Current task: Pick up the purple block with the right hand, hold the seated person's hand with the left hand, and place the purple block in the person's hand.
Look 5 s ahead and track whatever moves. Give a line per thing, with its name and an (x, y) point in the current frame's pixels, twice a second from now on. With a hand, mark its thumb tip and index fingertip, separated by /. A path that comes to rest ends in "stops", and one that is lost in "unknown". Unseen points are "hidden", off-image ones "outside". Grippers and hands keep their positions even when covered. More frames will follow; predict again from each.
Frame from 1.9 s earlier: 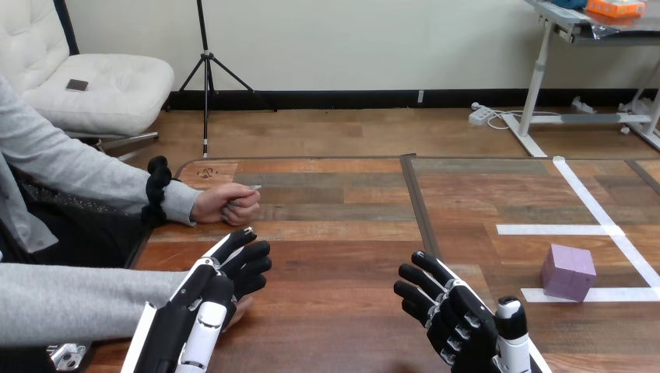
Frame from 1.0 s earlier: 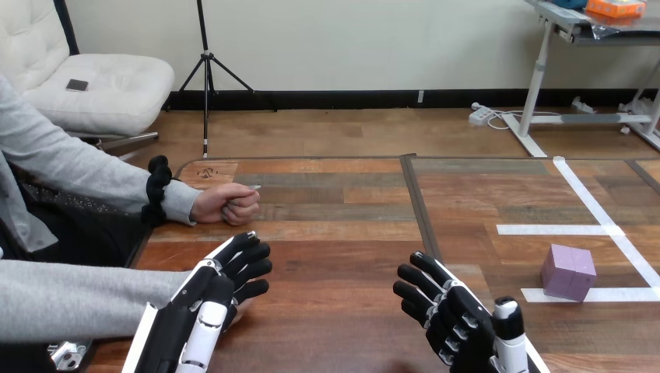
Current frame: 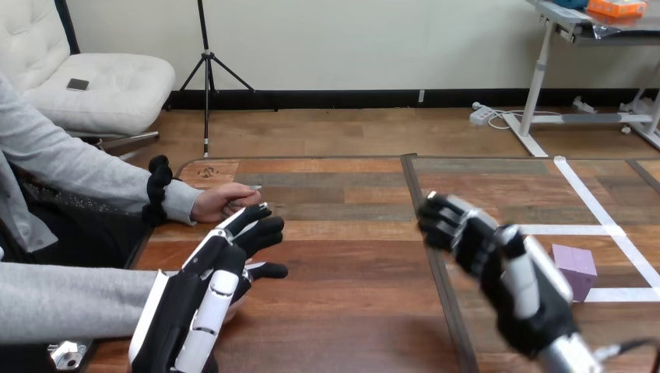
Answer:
left robot hand: (234, 252)/(268, 208) (230, 252)/(266, 210) (217, 249)/(254, 207) (216, 250)/(253, 207) (214, 251)/(251, 207) (212, 252)/(250, 207) (212, 251)/(253, 206) (211, 251)/(252, 207) (205, 249)/(249, 206) stops
right robot hand: (507, 230)/(427, 198) (513, 189)/(462, 169) (539, 172)/(498, 152) (539, 185)/(520, 163) (539, 197)/(541, 173) (536, 215)/(557, 187) (520, 248)/(554, 211) (514, 261)/(553, 217) (513, 270)/(554, 215) (515, 278)/(547, 222) (517, 287)/(540, 229)

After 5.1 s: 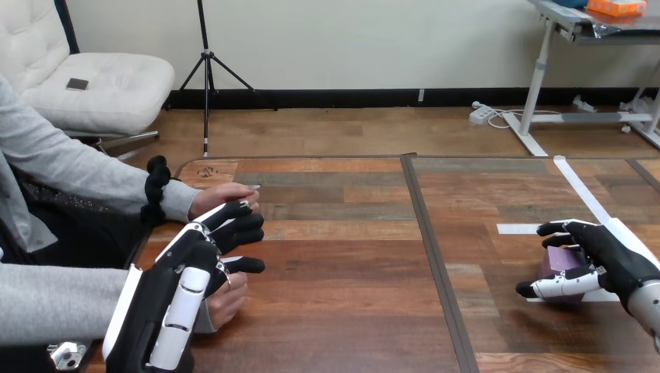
purple block: (568, 273) (566, 275) (572, 290) (573, 289) (565, 281) (551, 266) (535, 242) (532, 239) (530, 237) stops
left robot hand: (204, 246)/(250, 206) (198, 243)/(242, 205) (186, 239)/(232, 200) (187, 233)/(235, 193) (177, 232)/(224, 194) (170, 226)/(196, 192) (178, 214)/(184, 174) (185, 243)/(179, 179) (191, 271)/(175, 183) (197, 300)/(170, 188) (189, 332)/(176, 217)
right robot hand: (518, 289)/(538, 231) (524, 292)/(539, 246) (533, 294)/(550, 262) (534, 293)/(551, 260) (528, 286)/(544, 252) (516, 273)/(530, 237) (502, 251)/(515, 213) (499, 249)/(512, 211) (496, 247)/(509, 208) stops

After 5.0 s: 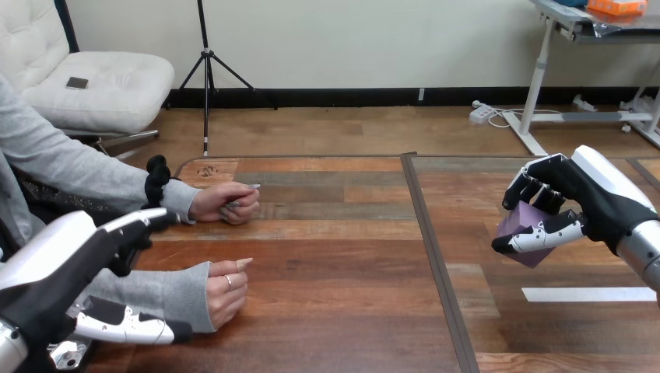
left robot hand: (189, 332)/(176, 217) (180, 353)/(183, 237) (170, 352)/(177, 238) (151, 353)/(158, 246) (144, 351)/(149, 245) (148, 348)/(149, 245) (156, 345)/(154, 246) (164, 342)/(162, 248) (168, 343)/(170, 252) (172, 345)/(181, 259) (173, 346)/(187, 265)

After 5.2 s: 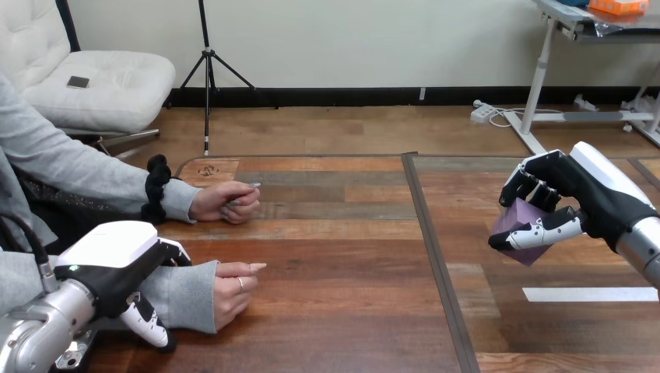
purple block: (522, 232) (523, 230) (525, 229) (526, 228) (525, 228) (525, 229) (524, 228) (522, 228) (519, 229) (503, 231) (474, 227)
left robot hand: (172, 346)/(188, 266) (172, 344)/(184, 265) (171, 341)/(180, 263) (172, 338)/(176, 262) (173, 333)/(174, 262) (175, 328)/(172, 261) (181, 322)/(174, 256) (190, 315)/(177, 247) (197, 302)/(181, 233) (205, 294)/(189, 224) (214, 288)/(196, 219)
right robot hand: (489, 241)/(502, 203) (490, 240)/(504, 201) (492, 239)/(506, 200) (493, 238)/(507, 199) (492, 239)/(506, 199) (492, 239)/(506, 200) (491, 239)/(504, 199) (490, 238)/(502, 199) (487, 239)/(499, 201) (472, 241)/(484, 202) (444, 238)/(456, 199)
human hand (with ring) on the right: (263, 266)/(253, 281) (267, 269)/(257, 284) (272, 271)/(261, 286) (274, 273)/(263, 288) (272, 274)/(261, 288) (271, 274)/(260, 289) (274, 266)/(266, 283) (279, 251)/(277, 272) (284, 233)/(294, 258) (290, 225)/(307, 250) (298, 217)/(317, 244)

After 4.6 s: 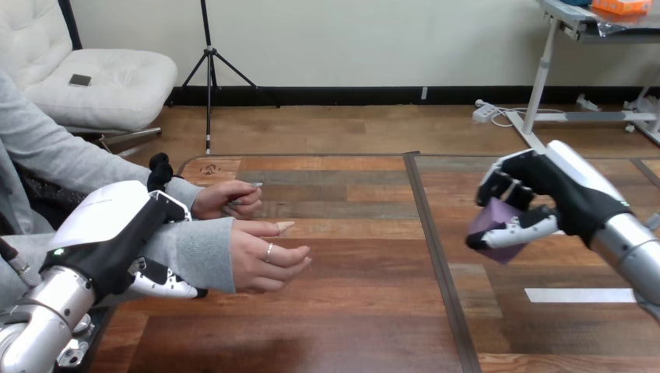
purple block: (498, 231) (468, 226) (442, 228) (416, 230) (406, 229) (396, 228) (383, 222) (370, 215) (365, 213) stops
left robot hand: (206, 293)/(190, 224) (216, 286)/(197, 217) (232, 283)/(213, 214) (249, 279)/(229, 211) (266, 277)/(244, 210) (279, 279)/(257, 212) (288, 280)/(266, 215) (295, 282)/(272, 218) (297, 284)/(275, 219) stops
right robot hand: (467, 241)/(480, 203) (438, 237)/(451, 198) (412, 240)/(424, 200) (386, 242)/(397, 203) (375, 241)/(385, 203) (363, 241)/(373, 203) (354, 238)/(362, 198) (347, 233)/(351, 189) (344, 233)/(346, 188) (341, 234)/(342, 188) (338, 236)/(339, 191)
human hand (with ring) on the right: (292, 225)/(308, 249) (300, 215)/(320, 242) (313, 204)/(344, 248) (326, 193)/(368, 253) (336, 199)/(387, 232) (353, 211)/(399, 217) (358, 213)/(399, 207) (353, 212)/(395, 198) (350, 210)/(387, 197) (348, 210)/(379, 199) (347, 210)/(374, 202)

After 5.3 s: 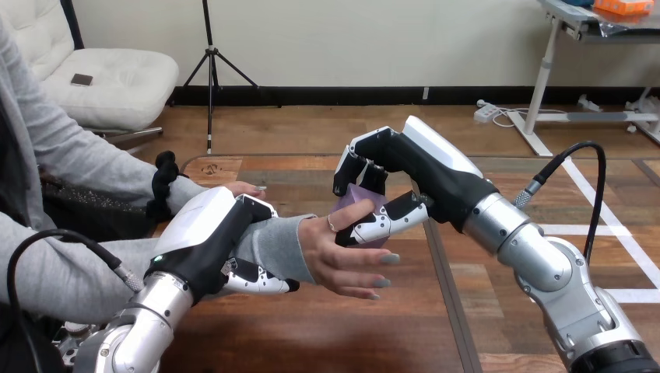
purple block: (360, 216) (359, 222) (362, 221) (368, 217) (368, 224) (361, 227) (346, 232) (320, 256) (293, 280) (271, 285) (254, 268)
left robot hand: (299, 286)/(276, 221) (298, 293)/(279, 225) (308, 295)/(293, 223) (327, 284)/(304, 209) (342, 266)/(320, 199) (331, 249)/(332, 197) (302, 259)/(318, 214) (283, 273)/(304, 226) (265, 287)/(290, 239) (244, 298)/(275, 245) (218, 305)/(259, 242)
right robot hand: (336, 238)/(337, 194) (335, 243)/(326, 194) (333, 246)/(315, 186) (337, 244)/(317, 171) (349, 235)/(325, 171) (384, 238)/(349, 190) (427, 260)/(378, 212) (450, 275)/(393, 217) (473, 289)/(407, 223) (490, 302)/(418, 230) (500, 312)/(425, 238)
human hand (with ring) on the right: (345, 211)/(373, 204) (345, 215)/(373, 210) (346, 214)/(372, 208) (348, 211)/(376, 200) (347, 216)/(376, 200) (336, 221)/(362, 209) (320, 225)/(341, 228) (296, 244)/(314, 251) (272, 264)/(288, 275) (252, 269)/(269, 283) (236, 257)/(259, 275)

